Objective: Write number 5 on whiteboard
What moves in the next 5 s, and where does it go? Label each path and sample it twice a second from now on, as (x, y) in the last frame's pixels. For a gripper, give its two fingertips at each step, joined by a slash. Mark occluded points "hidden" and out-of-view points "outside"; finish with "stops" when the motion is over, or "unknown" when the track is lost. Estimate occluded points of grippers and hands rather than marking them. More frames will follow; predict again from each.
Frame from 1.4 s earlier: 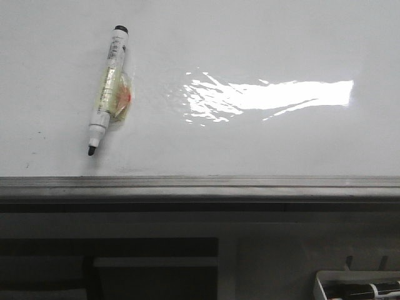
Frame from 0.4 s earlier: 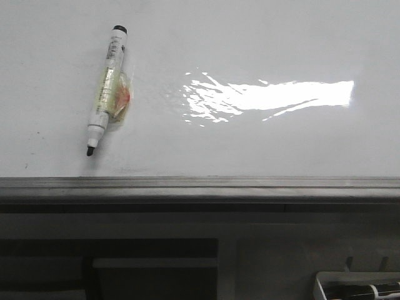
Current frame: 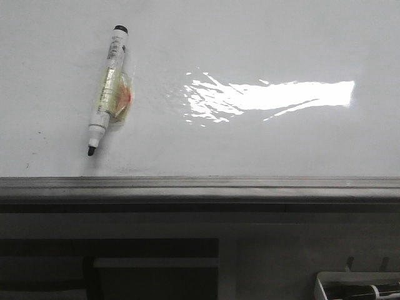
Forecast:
white marker with taped red magnet: (109, 89) (109, 89) (109, 89) (109, 89) (108, 89) (107, 88) (182, 143) (179, 139) (179, 139) (175, 133) (166, 138)
robot's left gripper: outside outside outside (65, 96)/(92, 87) (102, 123)/(130, 117) (127, 130)/(134, 128) (185, 183)/(186, 195) (187, 167)/(188, 178) (187, 166)/(188, 178) (190, 165)/(192, 176) (188, 181)/(189, 193)
robot's right gripper: outside outside outside outside outside outside outside (366, 227)/(333, 152) (239, 212)/(252, 161) (200, 204)/(222, 163) (200, 193)/(207, 181)

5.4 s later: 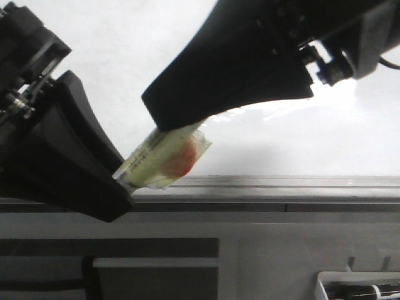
white marker with taped red magnet: (160, 146) (163, 155) (164, 160) (189, 140) (231, 104) (273, 68) (312, 7) (363, 1) (314, 28) (262, 47) (247, 49)
robot's left gripper: (178, 180)/(178, 193) (177, 177)/(178, 189) (176, 180)/(177, 193) (177, 172)/(179, 186) outside outside stops
robot's right gripper: (194, 208)/(200, 192) (186, 252)/(202, 198) (205, 231)/(209, 214) (206, 224)/(210, 207) (253, 84)/(257, 75) (346, 115)/(348, 106) (351, 22)/(355, 14) outside (335, 10)/(344, 10) (275, 66)/(285, 64) (268, 62)/(278, 60)

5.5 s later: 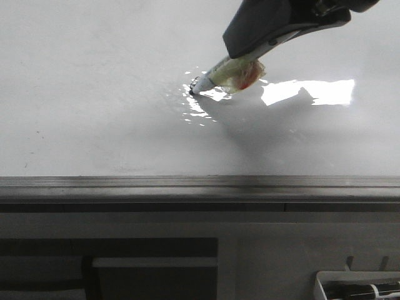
white marker with taped red magnet: (241, 61) (261, 79) (274, 102) (268, 85) (254, 46) (243, 55) (256, 53) (283, 49) (248, 16) (181, 51) (179, 108)
robot's left gripper: outside outside outside outside outside outside outside outside outside outside (134, 73)/(128, 112)
robot's right gripper: (263, 93)/(273, 90) (271, 111)/(281, 108) (326, 126)/(337, 123) (267, 151)/(278, 146) (278, 69)/(289, 65) (249, 83)/(260, 80) (262, 80)/(273, 78) (312, 84)/(324, 83) (291, 16)/(303, 14) (201, 99)/(209, 82) (202, 180)/(209, 155)

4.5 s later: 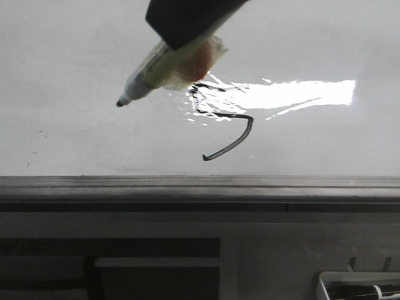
white marker with taped red magnet: (181, 51) (179, 108) (151, 82) (147, 71) (146, 73) (148, 55) (139, 50) (125, 58) (129, 69) (129, 74) (128, 77)
robot's left gripper: outside (134, 73)/(128, 112) (156, 115)/(157, 155) (166, 87)/(174, 111) (165, 103)/(166, 118) (169, 99)/(172, 108) (145, 53)/(154, 53) (144, 93)/(152, 91) (150, 108)/(159, 105) (151, 117)/(177, 107) (127, 82)/(182, 53)
robot's right gripper: (201, 99)/(209, 82) (202, 180)/(209, 155) (176, 146)/(185, 122) (169, 137)/(179, 114) (170, 142)/(180, 119) (164, 147)/(203, 58) outside stops

